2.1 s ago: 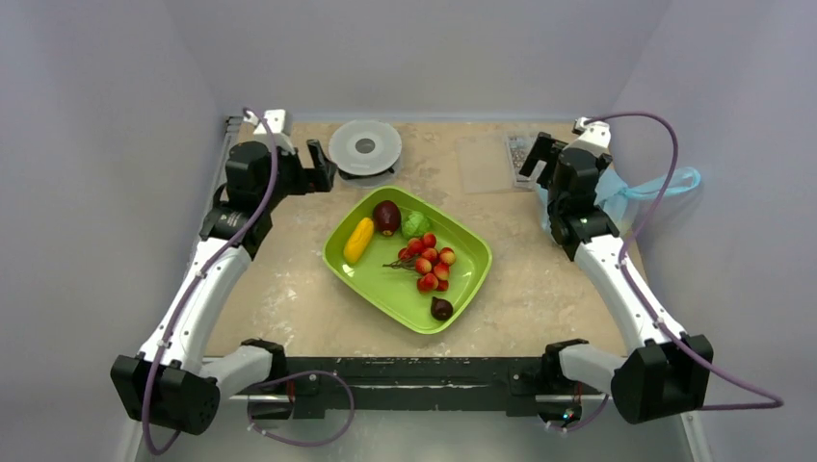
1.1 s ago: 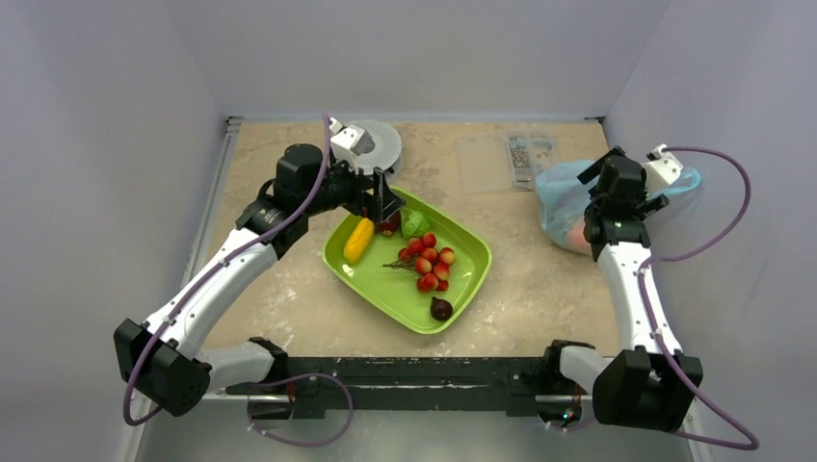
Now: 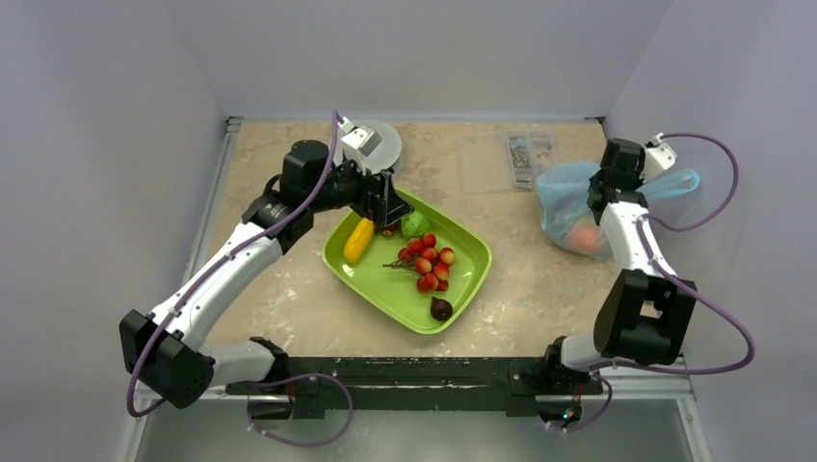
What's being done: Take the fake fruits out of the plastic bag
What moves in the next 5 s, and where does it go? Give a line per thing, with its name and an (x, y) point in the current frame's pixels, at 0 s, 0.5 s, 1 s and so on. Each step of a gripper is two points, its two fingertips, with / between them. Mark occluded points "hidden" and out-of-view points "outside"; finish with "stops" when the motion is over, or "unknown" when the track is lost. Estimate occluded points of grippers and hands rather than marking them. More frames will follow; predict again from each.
light blue plastic bag: (586, 208) (562, 218) (549, 225) (544, 227) (546, 227) (545, 228) (544, 230) (541, 231) stops
robot's left gripper: (389, 191)/(413, 208) (391, 195)/(415, 210) (395, 199)/(419, 215) (426, 219)/(450, 240) (494, 188)/(524, 206) (512, 192)/(539, 209) (531, 202)/(532, 203) (522, 219)/(522, 219) (517, 224)/(517, 224) (515, 222)/(515, 222) (506, 227)/(506, 227)
robot's right gripper: (609, 181)/(610, 183) (548, 189)/(548, 189) (506, 206)/(517, 208) (519, 173)/(547, 180) (569, 174)/(575, 179) (538, 225)/(540, 226) (557, 192)/(566, 203) (551, 201)/(560, 215) (554, 217)/(554, 218) (569, 214)/(569, 214) (562, 209)/(572, 220)

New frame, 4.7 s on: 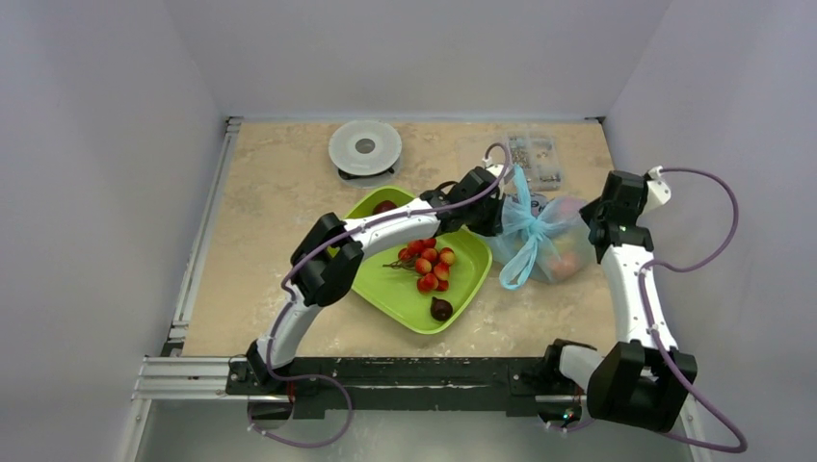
robot's left gripper: (503, 230)/(503, 230) (509, 228)/(509, 228) (510, 230)/(510, 230) (506, 228)/(506, 228) (487, 221)/(505, 230) (540, 190)/(557, 206) (538, 212)/(548, 221) (533, 205)/(544, 215) (516, 210)/(516, 210) (509, 194)/(509, 194) (508, 214)/(508, 214)
robot's right gripper: (591, 211)/(591, 211) (540, 218)/(552, 235) (546, 221)/(550, 231) (552, 227)/(552, 227) (575, 231)/(575, 231) (569, 221)/(569, 221) (566, 220)/(566, 220) (565, 218)/(565, 218) (579, 225)/(579, 225) (574, 212)/(585, 227) (548, 210)/(553, 233)

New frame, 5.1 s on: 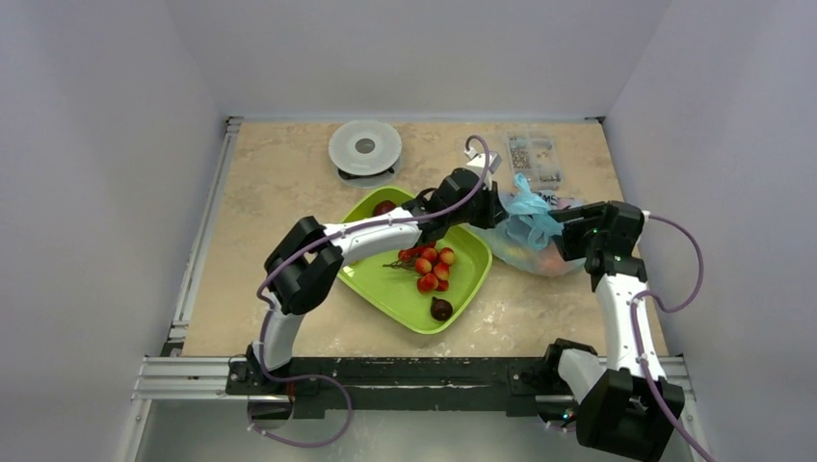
light blue plastic bag: (540, 232) (540, 232) (540, 232) (543, 231) (542, 233) (540, 231) (540, 231) (541, 231) (540, 230) (540, 228) (549, 203)
robot's left gripper: (508, 215)/(508, 215) (516, 171)/(545, 195) (524, 196)/(534, 210) (527, 204)/(527, 204) (510, 211)/(510, 211) (489, 200)/(510, 205) (509, 174)/(538, 201) (510, 196)/(534, 230) (555, 213)/(564, 247) (575, 204)/(575, 204) (510, 109)/(510, 109)
robot's right gripper: (551, 213)/(553, 233) (551, 222)/(552, 231) (553, 216)/(555, 234) (557, 217)/(557, 217) (600, 237)/(600, 237) (588, 201)/(599, 227) (547, 165)/(583, 184) (586, 165)/(586, 165) (578, 164)/(578, 164) (582, 163)/(582, 163) (644, 134)/(644, 134)

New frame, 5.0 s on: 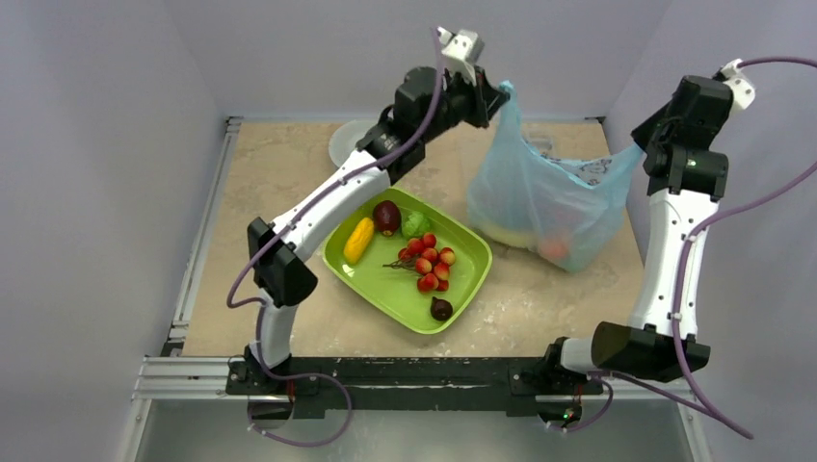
light blue plastic bag: (549, 203) (572, 216) (553, 229) (562, 233) (564, 237) (559, 236) (563, 236) (550, 225) (537, 227) stops
dark maroon fake fruit: hidden hidden (541, 217) (544, 217) hidden hidden hidden hidden (522, 219) stops
robot's left gripper: (510, 98)/(510, 98) (516, 139)/(516, 139) (466, 164)/(466, 164) (424, 177)/(453, 186) (465, 237)/(492, 246) (501, 226)/(520, 263) (502, 241)/(502, 241) (530, 133)/(530, 133) (494, 135)/(494, 135) (440, 168)/(467, 157) (434, 228)/(462, 222)
robot's right gripper: (651, 130)/(651, 130) (652, 164)/(652, 164) (580, 259)/(580, 259) (580, 224)/(616, 243) (567, 195)/(594, 207) (588, 217)/(627, 243) (586, 251)/(586, 251) (599, 189)/(599, 189) (539, 285)/(539, 285) (562, 269)/(562, 269) (565, 268)/(565, 268)

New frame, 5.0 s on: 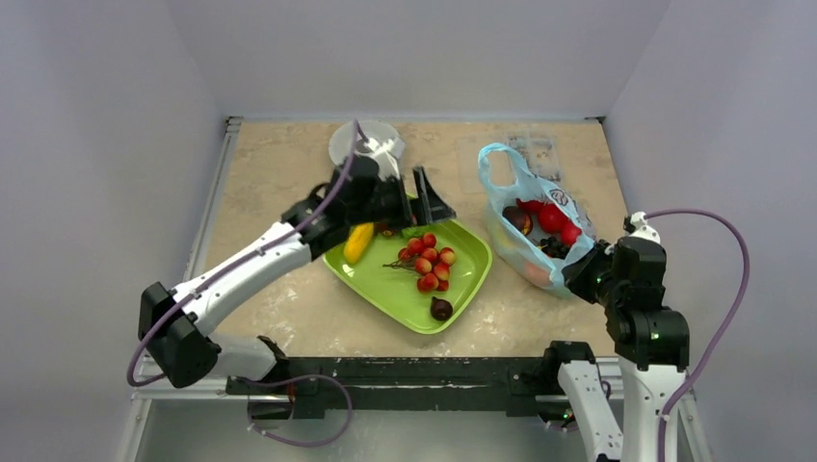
robot's left gripper: (425, 218)/(453, 213) (497, 247)/(520, 229) (512, 236)/(512, 236) (511, 235)/(511, 235) (497, 228)/(497, 228) (500, 234)/(500, 234) (503, 239)/(503, 239) (502, 250)/(502, 250) stops
robot's right gripper: (565, 268)/(565, 268) (568, 267)/(569, 268) (576, 260)/(600, 272) (549, 195)/(558, 201) (570, 268)/(572, 271) (559, 225)/(563, 228) (538, 217)/(541, 220) (530, 214)/(538, 220) (520, 234)/(539, 245) (491, 239)/(522, 247) (555, 243)/(555, 243)

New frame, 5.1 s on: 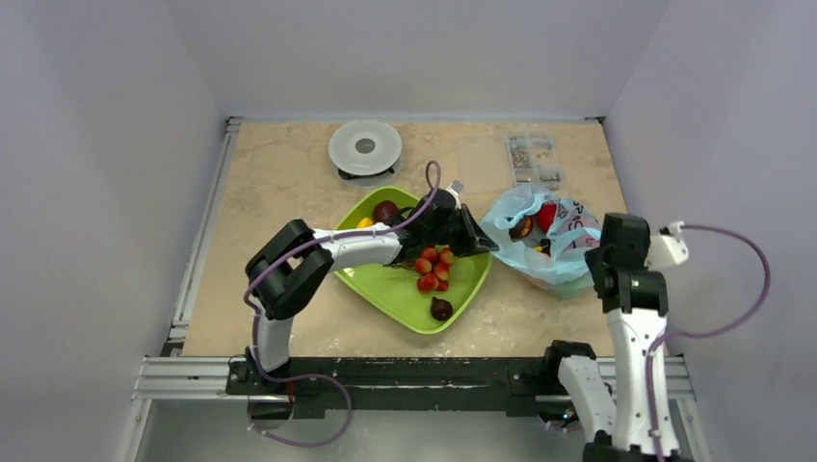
dark maroon fake fruit: (521, 226) (520, 226) (521, 226) (521, 226) (521, 226) (521, 225) (521, 222) (522, 221) (530, 218) (534, 228) (486, 254)
robot's left gripper: (498, 248)/(498, 248) (502, 249)/(502, 249) (502, 248)/(502, 248) (501, 247)/(501, 247) (497, 249)/(497, 249) (493, 249)/(493, 249) (473, 250)/(491, 245) (390, 213)/(417, 218) (353, 196)/(389, 208) (362, 190)/(397, 205) (323, 181)/(364, 192)
robot's right gripper: (597, 258)/(597, 258) (597, 301)/(597, 301) (589, 286)/(593, 307) (611, 233)/(632, 272) (537, 226)/(546, 232) (522, 216)/(531, 222) (512, 207)/(531, 222) (511, 213)/(527, 224) (527, 207)/(545, 218) (534, 216)/(555, 226) (463, 268)/(482, 267)

